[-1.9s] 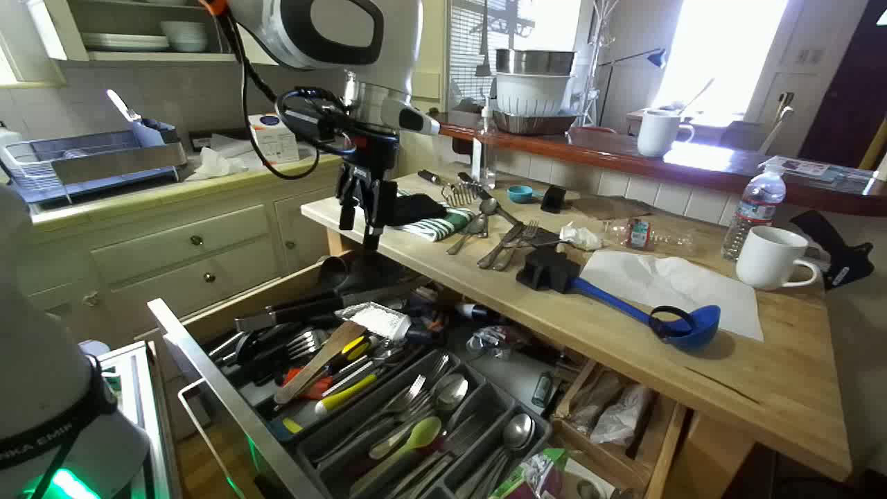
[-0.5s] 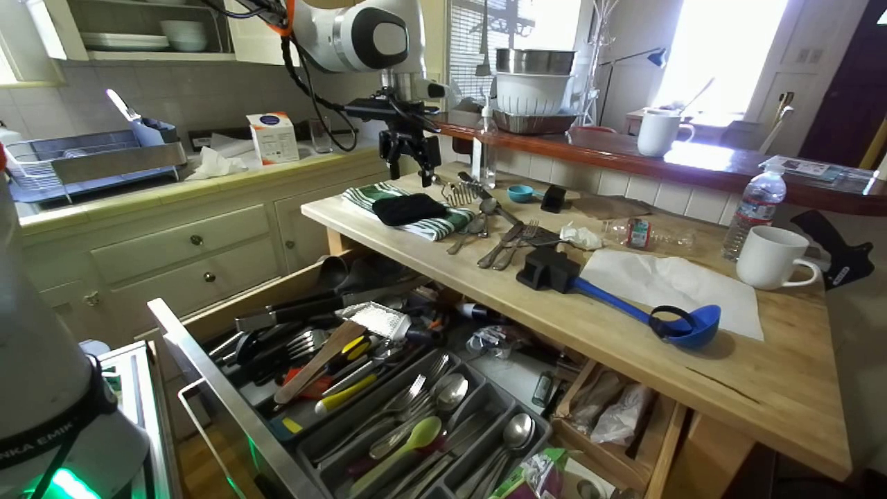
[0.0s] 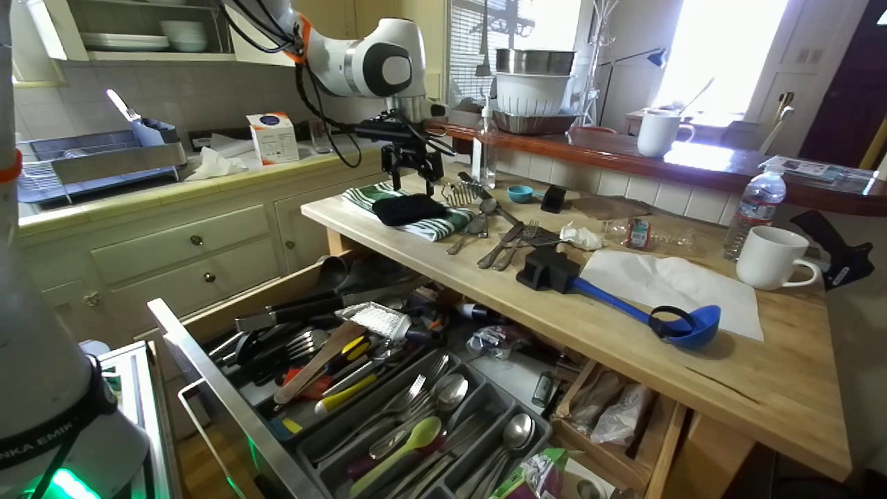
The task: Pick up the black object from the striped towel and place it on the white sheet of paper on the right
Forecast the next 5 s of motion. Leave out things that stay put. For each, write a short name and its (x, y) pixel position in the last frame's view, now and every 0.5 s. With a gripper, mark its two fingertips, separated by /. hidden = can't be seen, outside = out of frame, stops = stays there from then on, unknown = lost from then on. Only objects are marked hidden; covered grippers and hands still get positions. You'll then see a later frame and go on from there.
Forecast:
black cloth pad: (409, 209) (409, 209) (409, 209) (410, 209) (411, 207) (414, 193) (419, 190) (421, 206) stops
gripper: (430, 195)/(400, 190) (432, 207)/(404, 204) (430, 211)/(405, 208) (423, 212)/(411, 211) (415, 211)/(415, 211) (418, 184)/(418, 184) (421, 181)/(421, 181) (428, 204)/(421, 202) (441, 197)/(415, 194) (446, 205)/(414, 201) (438, 212)/(419, 210)

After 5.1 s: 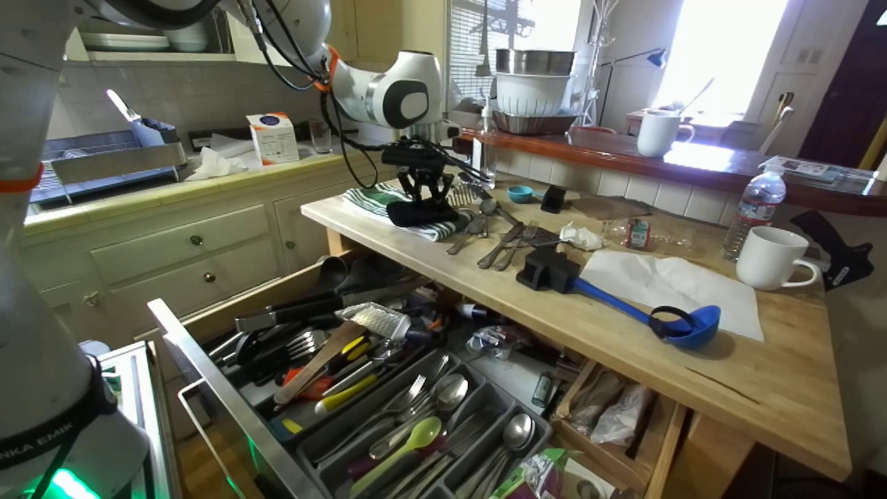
black cloth pad: (421, 212) (421, 201) (421, 190) (440, 159) (485, 154) (504, 154) (536, 168) (590, 206) (632, 224) (634, 263) (631, 279)
gripper: (435, 211)/(421, 209) (428, 210)/(426, 209) (430, 189)/(427, 188) (447, 148)/(445, 148) (500, 144)/(497, 144) (516, 146)/(513, 145) (552, 158)/(549, 157) (604, 200)/(601, 199) (651, 218)/(648, 217) (657, 238)/(653, 236) (650, 219)/(621, 207)

